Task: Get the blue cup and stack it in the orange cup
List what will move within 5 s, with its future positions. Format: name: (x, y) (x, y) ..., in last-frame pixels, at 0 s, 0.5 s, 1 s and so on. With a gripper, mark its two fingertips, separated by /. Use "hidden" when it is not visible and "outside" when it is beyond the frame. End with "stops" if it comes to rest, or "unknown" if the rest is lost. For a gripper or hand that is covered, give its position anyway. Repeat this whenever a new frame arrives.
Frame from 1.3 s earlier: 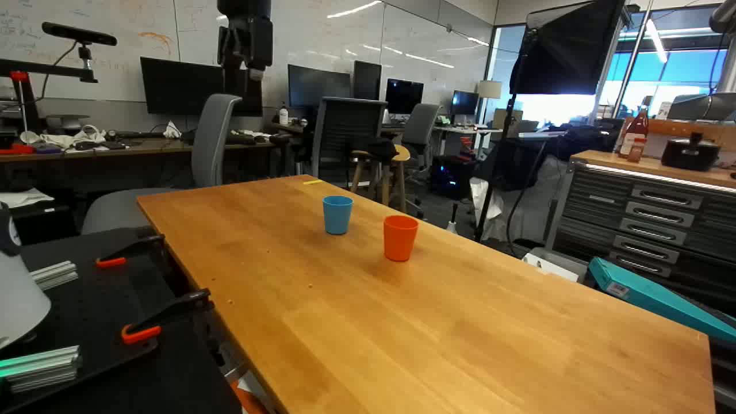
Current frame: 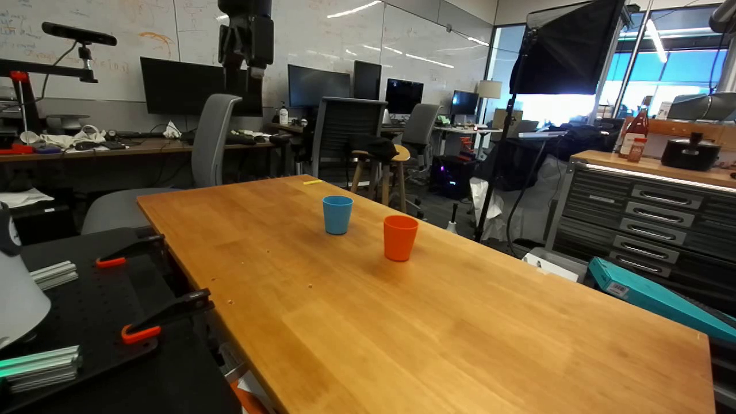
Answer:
blue cup: (337, 215) (337, 215) (337, 215) (337, 215) (337, 215) (337, 214) (342, 209) (363, 206) (384, 177) (391, 161) (401, 175)
gripper: (255, 96)/(233, 94) (254, 96)/(233, 94) (271, 124)/(244, 125) (310, 155)/(284, 159) (338, 181)/(313, 183) (337, 202)/(315, 202) (339, 208)/(329, 208) (357, 201)/(356, 201) (379, 173)/(377, 173) (384, 156)/(382, 156) (399, 170)/(397, 170)

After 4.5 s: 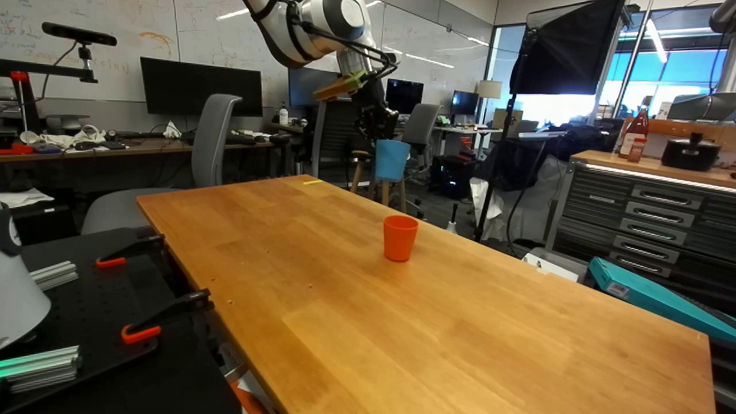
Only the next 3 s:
blue cup: (391, 160) (402, 176) (407, 193) (403, 212) (400, 227) stops
gripper: (386, 156)/(383, 156) (399, 171)/(397, 171) (403, 186)/(401, 186) (400, 197)/(398, 197) (398, 200)/(388, 199) (383, 182)/(359, 179) (369, 144)/(340, 143)

